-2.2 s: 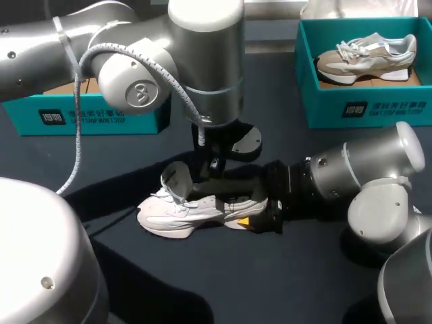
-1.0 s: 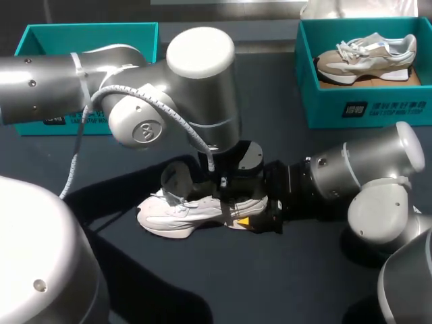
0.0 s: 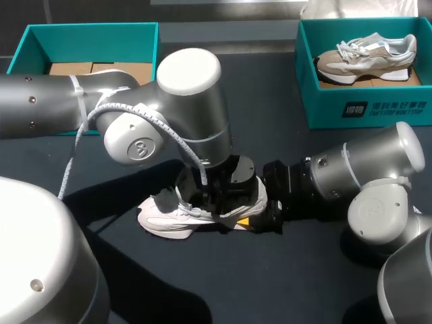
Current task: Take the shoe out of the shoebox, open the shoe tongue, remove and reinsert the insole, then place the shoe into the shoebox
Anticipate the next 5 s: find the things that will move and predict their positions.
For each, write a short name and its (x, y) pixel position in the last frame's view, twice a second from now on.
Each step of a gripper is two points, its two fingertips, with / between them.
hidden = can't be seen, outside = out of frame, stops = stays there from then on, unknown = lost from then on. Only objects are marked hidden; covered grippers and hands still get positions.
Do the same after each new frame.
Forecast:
blue and black insole: hidden hidden hidden (208, 200) (211, 199) (212, 197) (209, 190) (216, 187) (220, 190) stops
robot's left gripper: (221, 204)/(220, 219) (219, 212)/(219, 215) (213, 206)/(213, 207) (209, 196)/(209, 197) (230, 186)/(230, 187) (227, 188)/(227, 189) (216, 182)/(216, 183) (226, 180)/(226, 181) (230, 178)/(231, 190) (232, 177)/(236, 199) (235, 179)/(239, 194)

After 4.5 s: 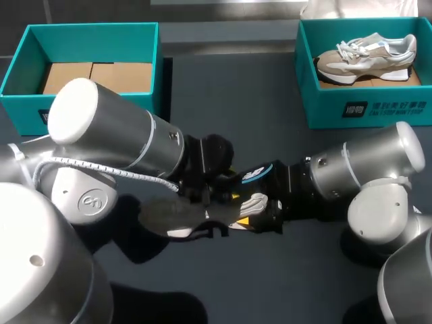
blue and black insole: (221, 190) (221, 190) (227, 184) (234, 168) (250, 137) (246, 135) (249, 124) (253, 114) (255, 112) (256, 114) (258, 115)
robot's left gripper: (232, 177)/(236, 199) (235, 179)/(239, 194) (246, 184)/(246, 186) (246, 165)/(246, 167) (260, 133)/(259, 134) (252, 130)/(252, 131) (259, 107)/(259, 108) (262, 95)/(262, 96) (268, 86)/(268, 85) (274, 88)/(274, 87) (262, 79)/(261, 78)

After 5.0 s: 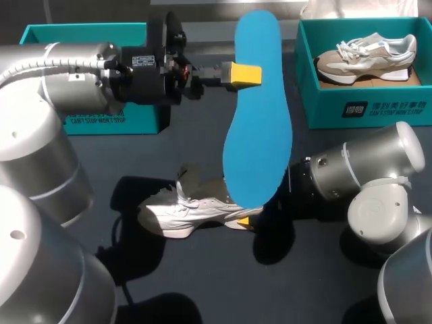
robot's right gripper: (239, 225)/(240, 198) (239, 225)/(240, 198) (239, 226)/(240, 197) (247, 223)/(249, 194) (252, 220)/(254, 190) (258, 218)/(258, 186) (266, 208)/(264, 176) (260, 209)/(258, 176) (257, 208)/(256, 175) (250, 193)/(249, 161) (235, 193)/(232, 163)

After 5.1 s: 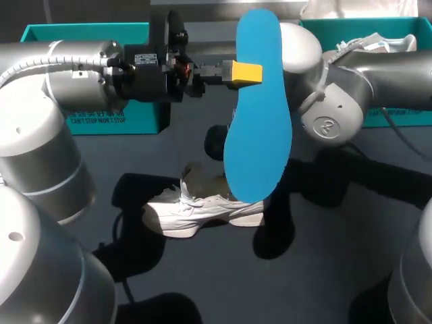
white sneaker: (207, 203) (207, 203) (205, 205) (205, 200) (207, 197) (215, 201) (222, 206) (223, 210) (222, 213) stops
robot's right gripper: (233, 196)/(229, 166) (223, 191)/(221, 180) (222, 196)/(222, 195) (223, 193)/(223, 192) (226, 193)/(227, 192) (236, 196)/(237, 196) (238, 207)/(239, 207) (237, 218)/(238, 218) (235, 221)/(236, 221) (219, 212)/(243, 215) (232, 202)/(265, 211)

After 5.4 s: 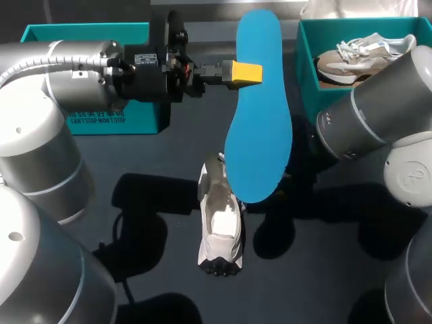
blue and black insole: (258, 111) (258, 111) (258, 111) (258, 111) (258, 111) (256, 110) (246, 105) (236, 100) (234, 103) (230, 114) (228, 116)
robot's left gripper: (262, 77)/(262, 76) (262, 77)/(262, 76) (262, 77)/(262, 76) (262, 77)/(262, 76) (262, 77)/(262, 76) (262, 77)/(262, 76) (261, 84)/(261, 84) (240, 92)/(239, 93) (238, 103)/(237, 105) (230, 118)/(229, 120) (228, 118)/(227, 121)
robot's right gripper: (236, 184)/(266, 196) (261, 169)/(284, 185) (264, 170)/(287, 186) (263, 160)/(283, 178) (272, 159)/(286, 180) (278, 135)/(284, 161) stops

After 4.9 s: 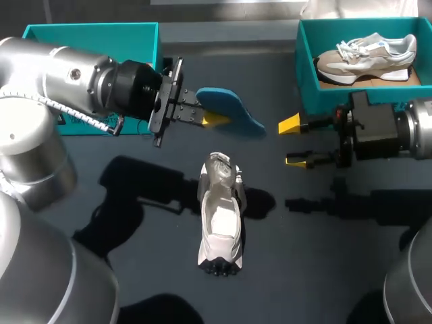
blue and black insole: (230, 113) (220, 127) (221, 127) (224, 138) (233, 144) (240, 144) (242, 150) (246, 162) (244, 168) (240, 170) (238, 169)
robot's left gripper: (231, 117)/(230, 120) (218, 132)/(218, 134) (218, 134)/(218, 136) (219, 152)/(219, 154) (232, 162)/(232, 163) (238, 164)/(238, 165) (228, 159)/(228, 170) (204, 124)/(192, 158) (214, 117)/(184, 150) (234, 123)/(193, 149) (247, 118)/(201, 133)
robot's right gripper: (279, 134)/(285, 161) (279, 134)/(285, 161) (279, 134)/(285, 161) (270, 123)/(275, 154) (247, 125)/(249, 145) (236, 126)/(237, 134) (238, 135)/(238, 137) (243, 149)/(243, 150) (240, 155)/(241, 157) (235, 155)/(235, 156) (233, 154)/(233, 155)

